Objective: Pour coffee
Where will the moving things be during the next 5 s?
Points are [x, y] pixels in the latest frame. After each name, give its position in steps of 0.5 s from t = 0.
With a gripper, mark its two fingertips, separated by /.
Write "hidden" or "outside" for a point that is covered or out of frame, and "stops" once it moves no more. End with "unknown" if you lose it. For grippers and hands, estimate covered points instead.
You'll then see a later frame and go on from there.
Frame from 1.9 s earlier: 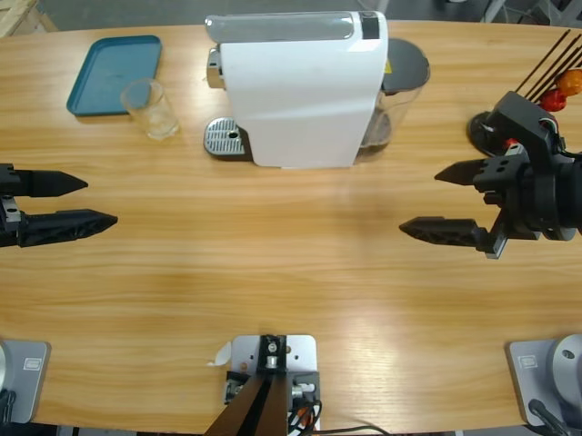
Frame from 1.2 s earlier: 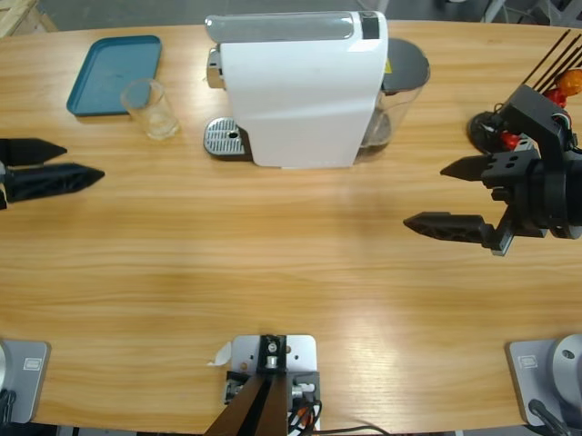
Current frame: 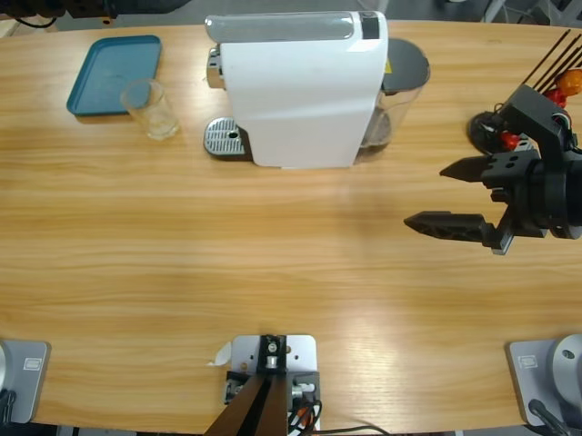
robot's left gripper: [164, 1]/outside [151, 39]/outside [175, 40]/outside [189, 41]/outside [192, 34]/[186, 0] [191, 30]/[186, 6] [175, 2]/outside [164, 23]/outside [177, 42]/[173, 18] [192, 29]/[187, 3] [193, 22]/outside

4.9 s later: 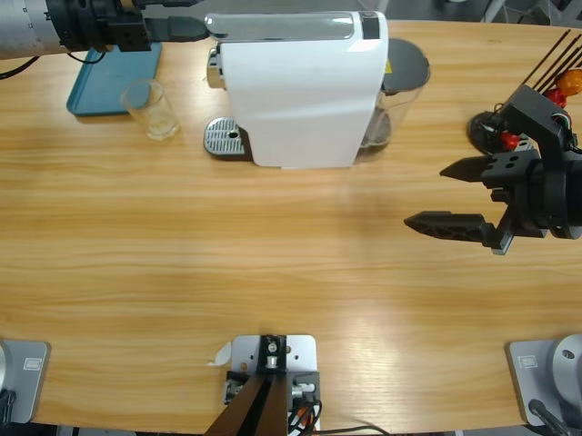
silver coffee machine lever: [279, 26] [279, 25] [324, 13] [346, 7] stops
robot's left gripper: [194, 25]/outside [189, 18]/outside outside outside [18, 13]/[42, 15] outside outside stops
robot's right gripper: [431, 231]/[462, 182] [431, 231]/[462, 182] [431, 231]/[462, 182] [432, 231]/[463, 182] [448, 217]/[483, 174] [545, 133]/outside [570, 100]/outside [563, 87]/outside [564, 90]/outside [572, 90]/outside [580, 95]/[580, 95]

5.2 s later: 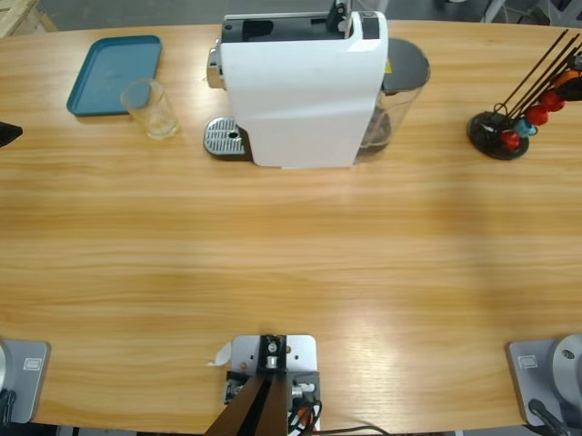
orange coffee capsule: [567, 82] [573, 73] [555, 88] [521, 120] [486, 153] [315, 104] [201, 51] [225, 23] [242, 8] [248, 11] [256, 15]
robot's right gripper: [579, 95]/[579, 95] outside outside outside [544, 170]/[544, 170] [368, 93]/[368, 93] [227, 32]/[227, 32] outside [261, 3]/[261, 3] [271, 3]/[271, 3] [275, 26]/[285, 1]

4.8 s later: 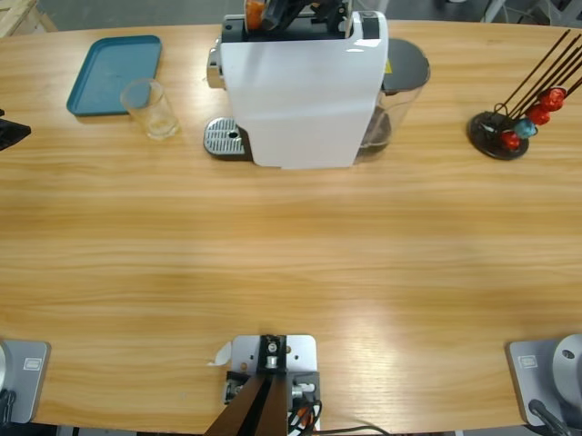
silver coffee machine lever: [346, 7] [346, 7] [346, 7] [346, 7] [346, 7] [346, 7] [345, 7] [345, 7] [342, 7] [333, 6] [324, 5]
robot's right gripper: [279, 14]/[279, 14] [271, 42]/outside [258, 49]/outside outside outside outside outside outside outside outside outside

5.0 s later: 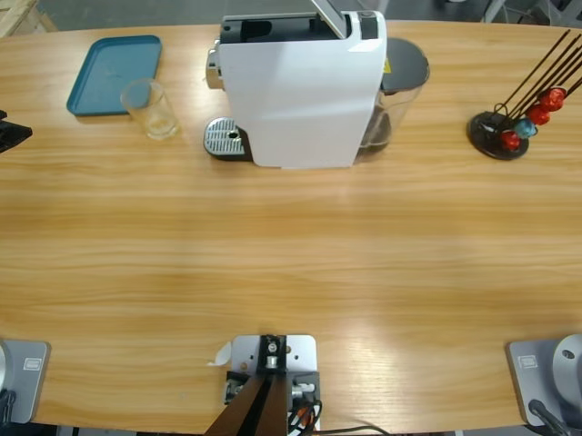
silver coffee machine lever: [324, 5] [314, 4] [299, 4] [294, 5] [284, 13] [283, 14] [283, 14] hidden hidden hidden [345, 7]
robot's left gripper: outside outside/[0, 142] outside/[3, 142] outside/[3, 142] outside/[5, 143] outside/[7, 143] outside/[10, 144] outside/[10, 144] outside/[11, 146] stops
robot's right gripper: outside outside outside outside outside outside [239, 2]/[239, 2] [228, 15]/[228, 15] [236, 160]/[236, 160] [310, 107]/[310, 107] outside

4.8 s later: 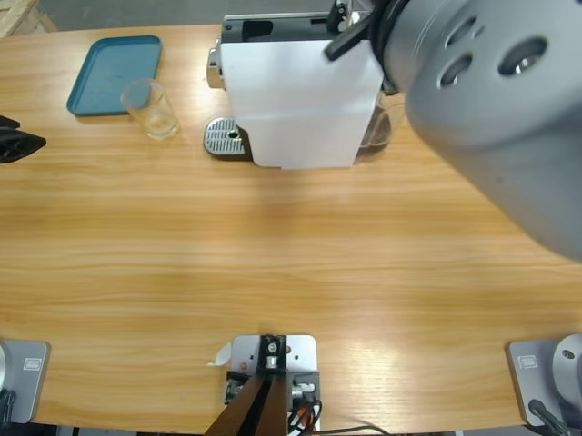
silver coffee machine lever: [346, 7] [345, 7] [344, 7] hidden hidden hidden hidden hidden hidden [279, 27] [279, 27]
robot's left gripper: outside/[11, 150] outside/[11, 150] outside/[11, 150] outside/[13, 150] outside/[15, 152] outside/[19, 153] outside/[20, 155] outside/[21, 155] outside/[21, 155] outside/[26, 165] outside/[23, 172]
robot's right gripper: [399, 16]/[399, 16] outside outside outside outside outside [270, 5]/[270, 5] [265, 13]/[265, 13] [259, 30]/[259, 30] [257, 76]/[316, 1] [316, 110]/[371, 55]

